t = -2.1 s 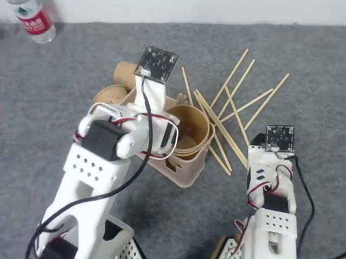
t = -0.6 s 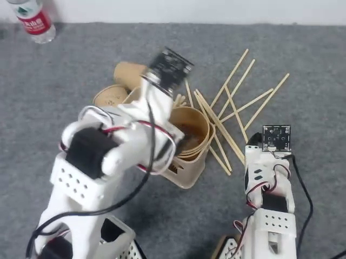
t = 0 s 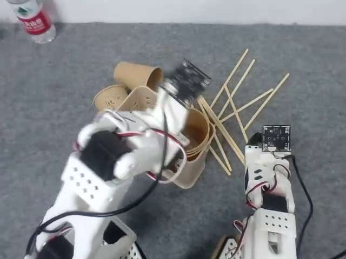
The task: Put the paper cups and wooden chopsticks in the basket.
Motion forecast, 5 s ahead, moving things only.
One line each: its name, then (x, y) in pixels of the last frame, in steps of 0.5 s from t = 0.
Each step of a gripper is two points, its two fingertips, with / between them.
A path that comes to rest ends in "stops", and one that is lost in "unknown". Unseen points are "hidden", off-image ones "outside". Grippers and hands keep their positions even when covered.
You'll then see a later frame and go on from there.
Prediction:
beige plastic basket: (165, 139) (158, 147) (149, 157) stops
stack of brown paper cups: (184, 133) (180, 147) (173, 145) stops
wooden chopstick: (223, 128) (223, 128) (223, 128) (223, 128) (223, 128) (223, 128) (223, 128) (224, 127) (224, 126) (224, 111) (215, 78)
wooden chopstick: (223, 133) (223, 133) (223, 133) (223, 133) (223, 133) (223, 133) (223, 133) (224, 132) (224, 132) (225, 116) (215, 84)
left gripper: (170, 141)/(178, 154) (174, 163)/(180, 172) (174, 132)/(182, 147) (106, 96)/(111, 111) (52, 94)/(55, 106) (51, 126)/(55, 132) (59, 124)/(62, 129) (63, 125)/(66, 129) (61, 126)/(65, 132) (45, 112)/(50, 119) (25, 95)/(30, 103)
right gripper: (257, 133)/(262, 134) (257, 133)/(262, 134) (257, 133)/(262, 134) (257, 134)/(264, 135) (251, 135)/(261, 134) (235, 129)/(249, 125) (223, 121)/(238, 114) (217, 125)/(229, 119) (220, 127)/(226, 124) (223, 115)/(227, 112) (217, 92)/(223, 88)

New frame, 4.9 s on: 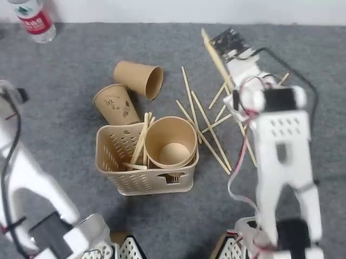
beige plastic basket: (147, 158) (147, 158) (147, 158) (147, 158) (147, 158) (147, 158) (147, 158) (147, 158) (149, 157) (151, 154) (154, 152)
stack of brown paper cups: (171, 144) (171, 144) (171, 144) (171, 144) (171, 144) (171, 144) (171, 144) (171, 144) (173, 142) (176, 139) (179, 136)
wooden chopstick: (228, 79) (160, 72) (120, 80) (81, 87) (100, 111) (124, 134) (116, 148) (116, 148) (117, 145) (120, 141) (122, 136)
wooden chopstick: (229, 85) (163, 79) (124, 87) (86, 95) (104, 117) (134, 135) (139, 145) (139, 145) (140, 143) (142, 140) (144, 137)
left gripper: (24, 91)/(28, 99) (31, 111)/(36, 119) (19, 120)/(24, 127) (8, 129)/(12, 135) (6, 130)/(10, 137) (20, 122)/(24, 129) (41, 84)/(45, 91) (49, 66)/(53, 73) (52, 77)/(56, 83) (50, 84)/(54, 89) (47, 90)/(52, 96)
right gripper: (229, 91)/(234, 88) (169, 98)/(178, 91) (133, 107)/(142, 100) (97, 116)/(106, 110) (105, 129)/(118, 122) (128, 123)/(149, 105) (192, 112)/(217, 92) (246, 122)/(270, 114) (238, 132)/(258, 125) (218, 136)/(234, 128) (197, 140)/(209, 131)

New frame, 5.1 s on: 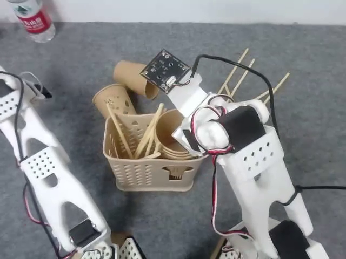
beige plastic basket: (155, 151) (146, 154) (149, 155) (151, 171) (172, 169) (186, 161) (186, 160) stops
stack of brown paper cups: (180, 135) (169, 142) (172, 144) (174, 154) (195, 151) (209, 143) stops
plain brown paper cup: (139, 80) (139, 80) (139, 80) (139, 80) (139, 80) (139, 80) (139, 80) (139, 80) (139, 79) (128, 77) (113, 74)
printed brown paper cup: (117, 109) (117, 109) (117, 109) (117, 109) (117, 109) (117, 109) (117, 109) (117, 109) (117, 109) (109, 115) (99, 122)
wooden chopstick: (122, 135) (116, 143) (117, 144) (120, 172) (140, 177) (153, 165) (153, 161) stops
wooden chopstick: (145, 136) (132, 147) (115, 148) (120, 176) (140, 179) (153, 167) stops
left gripper: (47, 92)/(52, 97) (35, 75)/(40, 81) (48, 79)/(55, 86) (60, 98)/(72, 106) (64, 98)/(77, 105) (80, 76)/(89, 84) (116, 68)/(126, 71) (149, 75)/(161, 71) (145, 79)/(155, 78) (128, 72)/(136, 72) (107, 64)/(113, 65)
right gripper: (193, 140)/(204, 132) (192, 142)/(201, 135) (193, 151)/(200, 146) (194, 157)/(201, 152) (215, 150)/(221, 145) (229, 142)/(236, 138) (231, 133)/(241, 126) (234, 121)/(250, 112) (236, 122)/(251, 113) (235, 123)/(250, 114) (233, 124)/(248, 114)

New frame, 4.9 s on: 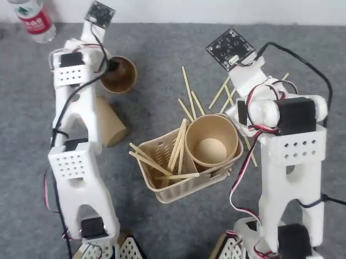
beige plastic basket: (189, 160) (189, 160) (189, 160) (189, 160) (189, 160) (189, 160) (188, 159) (188, 159) (189, 160) (191, 159) (204, 153)
stack of brown paper cups: (211, 142) (211, 142) (211, 142) (211, 142) (211, 142) (211, 142) (211, 141) (211, 141) (212, 142) (215, 141) (227, 135)
plain brown paper cup: (117, 75) (103, 58) (92, 35) (110, 35) (171, 71) (210, 104) (213, 126) (211, 135) (213, 138) (215, 138) (228, 131)
wooden chopstick: (155, 162) (155, 162) (155, 162) (155, 162) (155, 162) (155, 162) (154, 162) (154, 162) (155, 163) (157, 163) (174, 163)
wooden chopstick: (155, 166) (155, 166) (155, 166) (155, 166) (155, 166) (155, 166) (154, 167) (153, 170) (155, 171) (157, 170) (175, 166)
left gripper: (112, 64)/(118, 66) (92, 51)/(97, 53) (73, 32)/(78, 35) (85, 31)/(90, 34) (141, 56)/(149, 59) (180, 83)/(188, 86) (188, 108)/(201, 115) (192, 118)/(218, 129) (203, 116)/(233, 128) (215, 119)/(244, 134) (221, 120)/(251, 134)
right gripper: (233, 124)/(248, 114) (248, 119)/(265, 112) (272, 112)/(290, 108) (287, 116)/(305, 114) (292, 136)/(305, 136) (293, 150)/(303, 151) (291, 153)/(300, 154) (287, 153)/(296, 154) (282, 152)/(291, 153) stops

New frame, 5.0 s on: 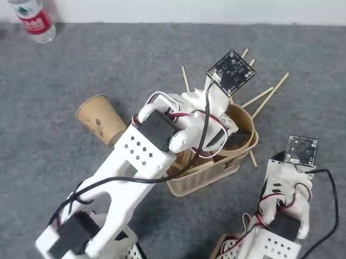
printed brown paper cup: (102, 120) (102, 120) (102, 120) (102, 120) (102, 120) (108, 126) (119, 139) (121, 148) (118, 152) (108, 151) (99, 150)
left gripper: (221, 120)/(251, 134) (203, 89)/(232, 114) (119, 77)/(139, 88) (66, 74)/(78, 78) (66, 87)/(73, 91) (84, 101)/(90, 103) (103, 119)/(108, 121) (106, 138)/(111, 140) (98, 147)/(103, 150) (73, 143)/(79, 146) (48, 138)/(55, 141)
right gripper: (282, 152)/(291, 153) (282, 153)/(290, 153) (279, 152)/(288, 153) (278, 153)/(286, 153) (277, 153)/(286, 154) (277, 153)/(286, 154) (277, 153)/(286, 154) stops

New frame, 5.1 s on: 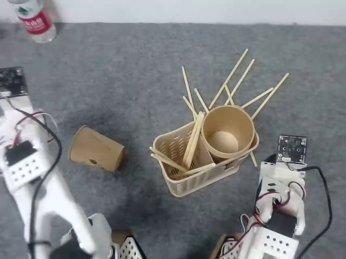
printed brown paper cup: (97, 149) (98, 149) (113, 149) (133, 155) (129, 158) (128, 155) (120, 144) (122, 113) (159, 79) (212, 102) (234, 132)
left gripper: (43, 137)/(50, 140) (67, 138)/(74, 138) (95, 133)/(101, 132) (125, 138)/(133, 140) (114, 136)/(123, 140) (110, 143)/(120, 148) (104, 135)/(111, 138) (105, 104)/(109, 108) (129, 67)/(135, 72) (179, 85)/(185, 90) (208, 108)/(214, 112)

